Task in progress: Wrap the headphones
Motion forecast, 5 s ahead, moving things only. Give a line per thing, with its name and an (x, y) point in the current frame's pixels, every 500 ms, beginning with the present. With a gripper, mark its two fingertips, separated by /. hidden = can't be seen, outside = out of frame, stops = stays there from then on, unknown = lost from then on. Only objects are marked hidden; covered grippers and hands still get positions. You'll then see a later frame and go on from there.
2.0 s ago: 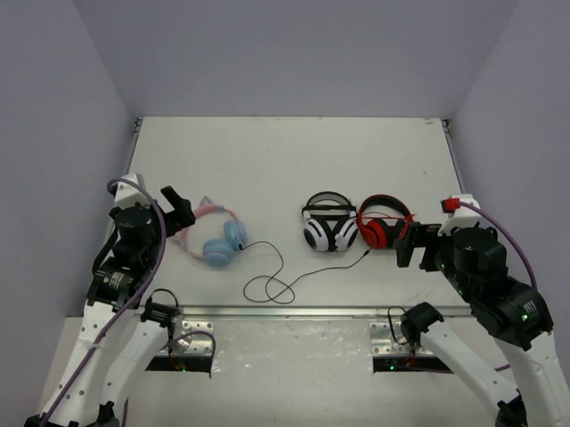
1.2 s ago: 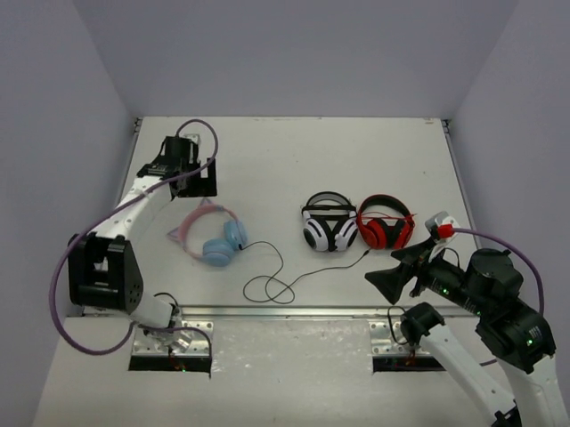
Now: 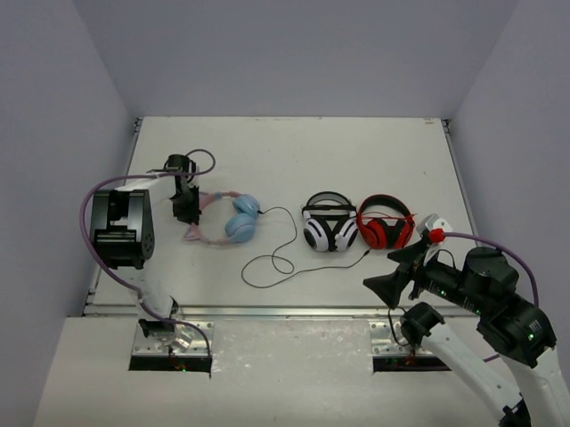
pink and blue cat-ear headphones: (224, 217) (224, 217) (224, 217) (223, 213) (219, 189) (209, 198) (205, 193) (207, 177) (206, 171) (227, 207) (268, 249)
thin black headphone cable: (292, 254) (294, 247) (294, 247) (293, 232) (291, 225) (298, 242) (298, 243) (300, 241) (296, 234) (311, 212) (313, 232)
robot's left gripper: (194, 224)/(197, 224) (183, 224)/(201, 223) (189, 217)/(205, 215) (188, 217)/(191, 216) (169, 184)/(173, 184) (165, 186)/(168, 186) (162, 180)/(165, 180) (165, 169)/(168, 169) (164, 164)/(168, 163) (188, 203)/(191, 203) (243, 219)/(246, 221)
robot's right gripper: (365, 279)/(387, 254) (362, 272)/(385, 249) (352, 269)/(373, 246) (345, 266)/(363, 243) (312, 240)/(326, 217) (282, 207)/(299, 185) (275, 227)/(279, 219) (276, 227)/(280, 213) (275, 221)/(276, 221) (332, 174)/(333, 173) (308, 189)/(308, 188)

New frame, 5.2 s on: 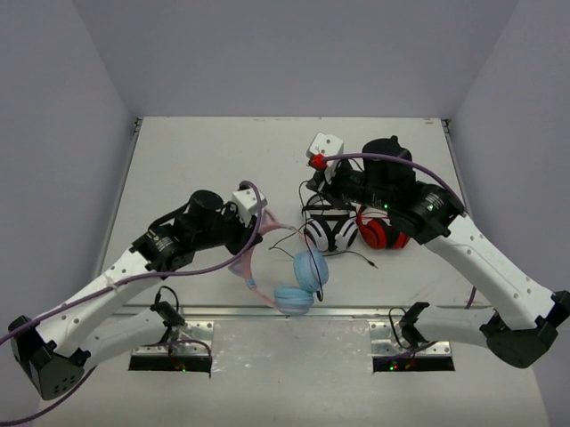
pink and blue cat-ear headphones: (282, 264) (291, 270) (298, 269) (302, 263) (296, 260) (291, 258) (280, 243) (246, 188) (212, 134) (215, 118) (221, 117)
thin black headphone cable: (313, 239) (318, 244) (321, 244) (321, 243) (316, 246) (311, 249) (302, 245) (273, 216) (244, 186) (236, 177) (242, 180)
robot's left gripper: (259, 235)/(261, 237) (274, 240)/(276, 243) (274, 234)/(276, 237) (276, 229)/(278, 232) (271, 225)/(274, 228) (264, 221)/(267, 224) (259, 202)/(261, 205) (209, 155)/(212, 156) (169, 140)/(173, 138) (161, 128)/(166, 126) (175, 124)/(179, 123)
robot's right gripper: (308, 184)/(309, 183) (311, 193)/(312, 192) (302, 195)/(303, 194) (311, 190)/(313, 189) (306, 195)/(307, 194) (286, 211)/(286, 210) (263, 215)/(265, 212) (253, 223)/(254, 222) (251, 247)/(252, 246) (254, 265)/(255, 264) (266, 270)/(266, 269)

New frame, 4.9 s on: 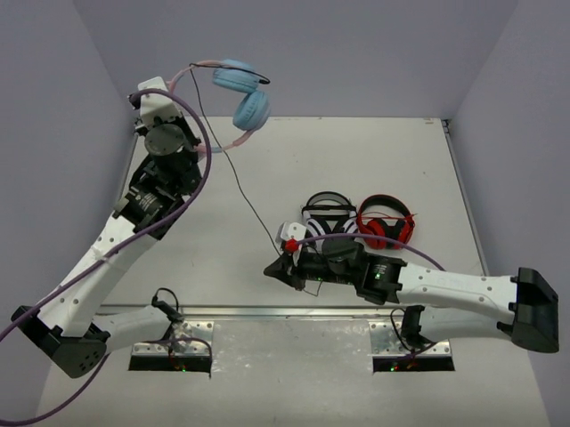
pink and blue cat-ear headphones: (218, 107) (230, 151) (242, 161) (280, 200) (293, 228) (297, 241) (295, 231) (295, 217) (289, 180) (279, 142) (272, 123)
thin black headphone cable: (238, 176) (254, 194) (267, 202) (295, 217) (314, 224) (316, 225) (319, 216) (320, 202) (307, 178) (289, 156) (279, 152)
robot's left gripper: (168, 115)/(172, 114) (180, 152)/(184, 151) (193, 158)/(197, 157) (245, 181)/(249, 182) (271, 198)/(274, 201) (275, 204)/(277, 207) (266, 195)/(268, 198) (264, 187)/(267, 190) (248, 153)/(251, 154) (214, 115)/(217, 113) (213, 114)/(217, 113)
robot's right gripper: (264, 271)/(264, 270) (282, 250)/(283, 249) (275, 239)/(275, 238) (282, 207)/(282, 206) (335, 175)/(336, 174) (348, 167)/(349, 166) (352, 167)/(353, 167) (350, 159)/(351, 159) (324, 176)/(325, 176) (277, 220)/(277, 219) (265, 240)/(265, 239)

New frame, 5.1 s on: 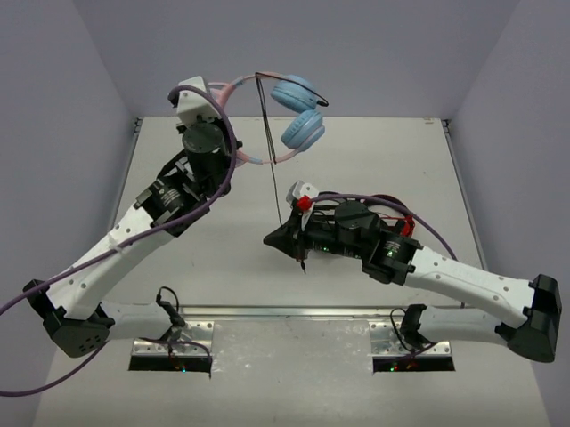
pink and blue cat-ear headphones: (271, 118) (273, 184) (283, 223) (279, 240) (275, 245) (271, 249) (268, 253) (270, 252) (273, 249) stops
thin black headphone cable: (277, 151) (281, 198) (289, 228) (287, 241) (284, 245) (281, 248) (278, 250) (281, 249) stops
robot's left gripper: (214, 115)/(218, 114) (228, 173)/(232, 173) (258, 211)/(261, 213) (248, 221)/(251, 222) (241, 226)/(244, 227) (239, 229)/(242, 230) (239, 230)/(242, 231) (240, 226)/(243, 228) (241, 221)/(244, 223) (251, 217)/(253, 219) (259, 215)/(261, 218)
robot's right gripper: (263, 240)/(264, 239) (270, 239)/(270, 238) (283, 243)/(283, 242) (287, 229)/(287, 227) (286, 232)/(286, 230) (292, 228)/(293, 223) (294, 226)/(295, 222) (295, 221)/(296, 214) (297, 221)/(300, 207) (316, 212)/(329, 193) (343, 182)/(368, 175)

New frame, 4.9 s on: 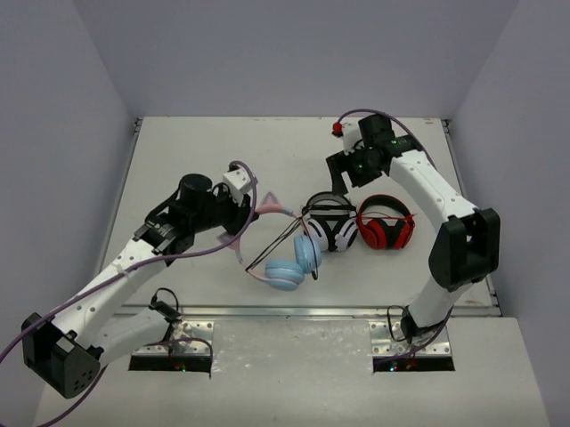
pink and blue cat-ear headphones: (274, 246) (270, 251) (252, 239) (256, 229) (260, 223) (262, 220) (263, 222) (266, 229) stops
thin black headphone cable: (284, 243) (281, 253) (257, 240) (261, 230) (264, 223) (266, 219) (267, 221) (269, 228) stops
robot's left gripper: (256, 213)/(258, 215) (267, 216)/(268, 219) (259, 210)/(259, 212) (263, 201)/(263, 204) (268, 198)/(268, 200) (270, 197)/(270, 199) (271, 197)/(271, 200) (277, 205)/(276, 208) (269, 190)/(274, 209) (256, 171)/(271, 188) (162, 156)/(199, 149)
robot's right gripper: (335, 192)/(357, 181) (352, 187)/(382, 180) (354, 219)/(382, 208) (352, 226)/(379, 210) (352, 233)/(377, 215) (346, 238)/(368, 219) (342, 236)/(363, 219) (343, 238)/(363, 219) (342, 238)/(363, 219) (343, 236)/(364, 218) (363, 220)/(396, 214)

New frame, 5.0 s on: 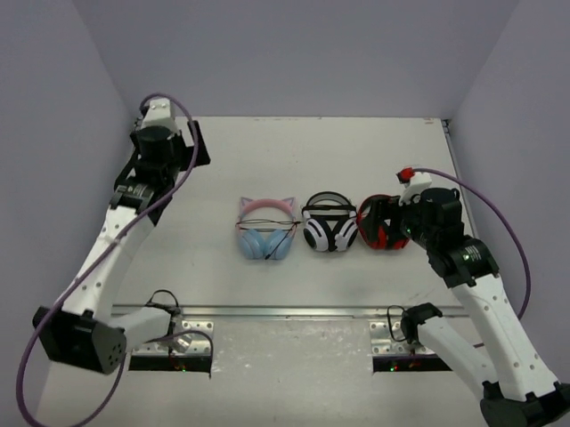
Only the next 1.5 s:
robot's left gripper: (166, 151)/(203, 144) (148, 212)/(183, 201) (142, 215)/(177, 200) (140, 216)/(175, 199)
robot's right gripper: (361, 221)/(393, 214) (377, 227)/(412, 224) (381, 234)/(417, 231) (384, 235)/(421, 232)

